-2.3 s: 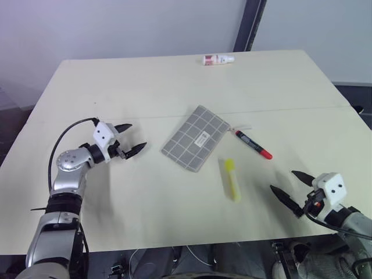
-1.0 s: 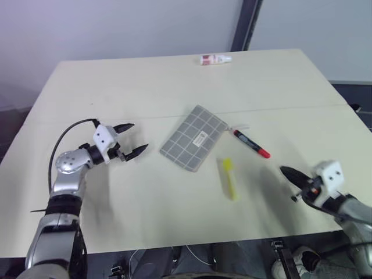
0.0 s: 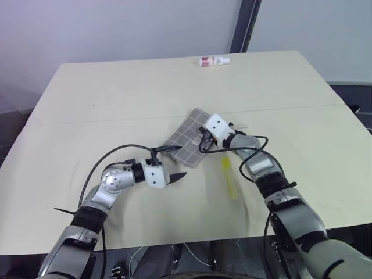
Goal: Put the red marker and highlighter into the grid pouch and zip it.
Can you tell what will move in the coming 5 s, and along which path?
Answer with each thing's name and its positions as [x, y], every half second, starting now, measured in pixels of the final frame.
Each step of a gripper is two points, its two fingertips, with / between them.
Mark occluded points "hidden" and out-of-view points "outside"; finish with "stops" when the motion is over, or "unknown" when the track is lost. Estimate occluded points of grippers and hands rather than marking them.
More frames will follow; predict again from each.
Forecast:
gray grid pouch: [194, 138] [193, 136] [190, 133] [176, 135] [165, 139] [165, 143] [167, 143] [172, 138] [175, 133] [175, 126] [176, 128]
left gripper: [182, 147]/[187, 173] [192, 148]/[189, 160] [190, 149]/[185, 157] [174, 150]/[169, 159] [161, 154]/[156, 163] [161, 159]/[154, 169] [161, 158]/[155, 169] [166, 155]/[159, 165] [169, 151]/[162, 162] [169, 148]/[162, 158] [169, 146]/[163, 156]
right gripper: [202, 128]/[199, 130] [203, 128]/[201, 130] [210, 113]/[196, 127] [215, 117]/[200, 135] [213, 125]/[199, 143] [206, 127]/[195, 141] [208, 134]/[204, 139] [205, 138]/[203, 140] [199, 141]/[197, 143] [191, 146]/[189, 149] [184, 150]/[182, 153]

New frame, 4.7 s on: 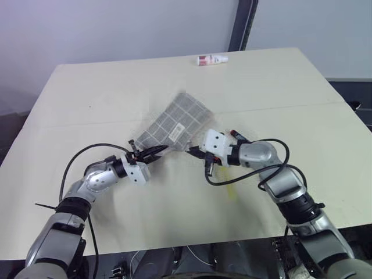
gray grid pouch: [175, 124] [177, 130] [179, 135] [179, 135] [178, 135] [178, 135] [178, 135] [181, 137] [183, 135] [185, 134] [184, 131]
yellow highlighter: [228, 178] [228, 178] [228, 178] [228, 178] [228, 178] [228, 178] [228, 172] [233, 153] [227, 145] [219, 148] [235, 137]
left gripper: [169, 146]/[162, 156] [170, 146]/[163, 156] [172, 146]/[164, 156] [172, 147]/[165, 158] [171, 149]/[164, 160] [171, 149]/[163, 159] [171, 150]/[164, 160] [174, 151]/[166, 160] [175, 151]/[167, 161] [176, 146]/[170, 155] [164, 138]/[167, 142]
right gripper: [188, 148]/[186, 151] [182, 151]/[179, 155] [177, 155]/[174, 159] [193, 144]/[184, 160] [219, 144]/[204, 164] [235, 174]/[218, 186] [237, 174]/[226, 180] [241, 153]/[235, 160] [234, 145]/[231, 151] [226, 146]/[224, 153] [241, 135]/[238, 142]

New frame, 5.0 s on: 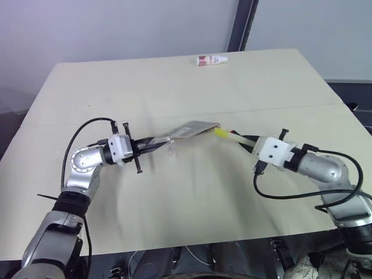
gray grid pouch: [184, 131] [184, 132] [181, 130] [182, 132] [183, 135] [186, 139] stops
yellow highlighter: [235, 137] [231, 133] [235, 135] [230, 134] [227, 136] [208, 143] [192, 148] hidden hidden hidden hidden
red and black marker: [249, 144] [249, 144] [249, 144] [249, 144] [249, 144] [249, 144] [249, 144] [249, 144] [249, 144] [249, 144] [237, 149]
left gripper: [164, 138]/[167, 142] [165, 139]/[168, 143] [158, 134]/[165, 138] [161, 138]/[166, 142] [164, 144]/[166, 150] [169, 148]/[168, 154] [174, 149]/[173, 155] stops
right gripper: [241, 135]/[238, 142] [238, 131]/[235, 138] [241, 132]/[238, 139] [238, 131]/[235, 138] [235, 133]/[233, 141] [214, 138]/[214, 146] [199, 144]/[198, 153] [227, 118]/[213, 149] [267, 136]/[248, 149] [262, 150]/[255, 155] [253, 153]/[248, 159]

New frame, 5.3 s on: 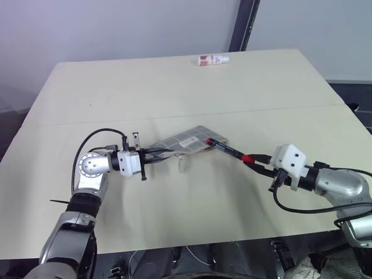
gray grid pouch: [188, 141] [188, 141] [188, 143] [191, 143] [194, 143] [196, 146] [202, 149] [205, 148] [209, 143] [206, 140] [205, 140]
red and black marker: [230, 151] [236, 155] [231, 153] [229, 153] [228, 154] [216, 154] [202, 150] hidden hidden hidden hidden
left gripper: [174, 151]/[171, 156] [173, 151]/[171, 157] [174, 154]/[170, 160] [177, 151]/[174, 158] [181, 147]/[178, 154] [185, 150]/[182, 156] [186, 154]/[184, 160] [186, 156]/[183, 162] [189, 151]/[188, 157] [186, 145]/[188, 151] [187, 145]/[187, 151]
right gripper: [248, 155]/[244, 162] [253, 159]/[249, 167] [247, 156]/[244, 163] [245, 155]/[242, 162] [244, 156]/[241, 163] [230, 154]/[227, 162] [224, 143]/[218, 165] [237, 154]/[227, 181] [244, 152]/[231, 178] [248, 153]/[235, 178] [237, 157]/[226, 177]

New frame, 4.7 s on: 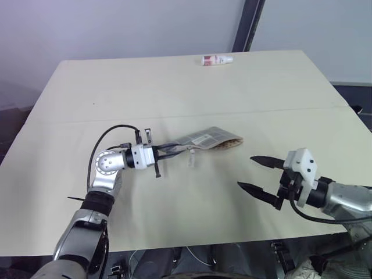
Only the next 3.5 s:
left gripper: [184, 145]/[185, 151] [190, 146]/[189, 152] [196, 146]/[192, 153] [195, 146]/[190, 153] [191, 146]/[187, 153] [189, 146]/[185, 153] [191, 146]/[186, 153] [183, 152]/[185, 156]
right gripper: [250, 158]/[237, 182] [228, 157]/[218, 174] [207, 157]/[199, 167] [207, 154]/[201, 160] [219, 152]/[208, 165] [216, 153]/[202, 167] [205, 152]/[203, 155] [251, 153]/[249, 156]

